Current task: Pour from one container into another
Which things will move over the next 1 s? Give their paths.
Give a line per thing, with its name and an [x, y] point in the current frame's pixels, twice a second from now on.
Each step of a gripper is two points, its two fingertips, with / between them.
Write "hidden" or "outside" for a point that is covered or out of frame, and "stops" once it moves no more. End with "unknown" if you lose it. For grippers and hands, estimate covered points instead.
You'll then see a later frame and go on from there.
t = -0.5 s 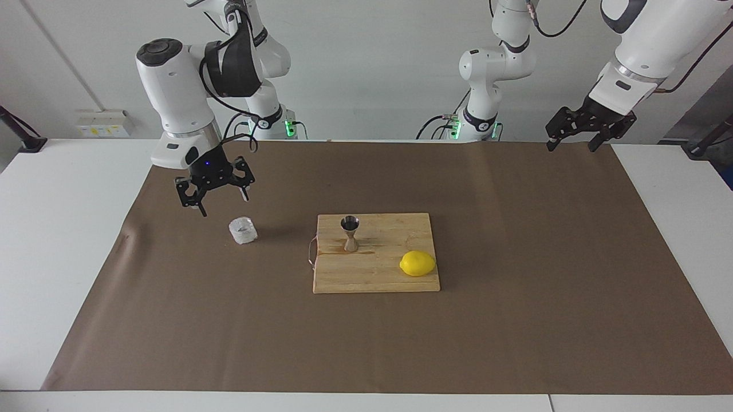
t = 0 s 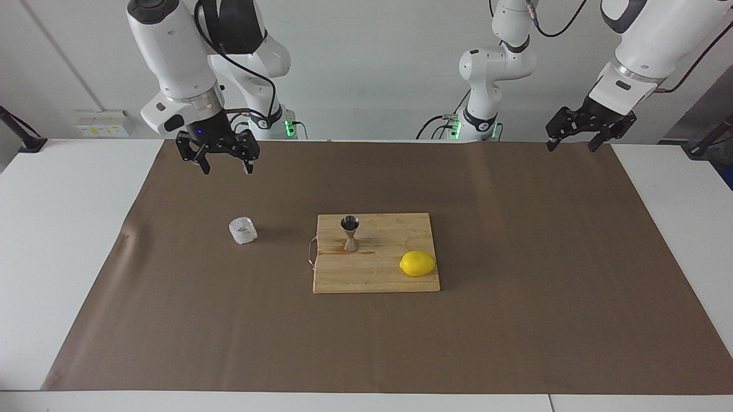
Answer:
robot's right gripper: [209, 171]/[249, 170] [201, 160]/[242, 161] [190, 158]/[230, 160]

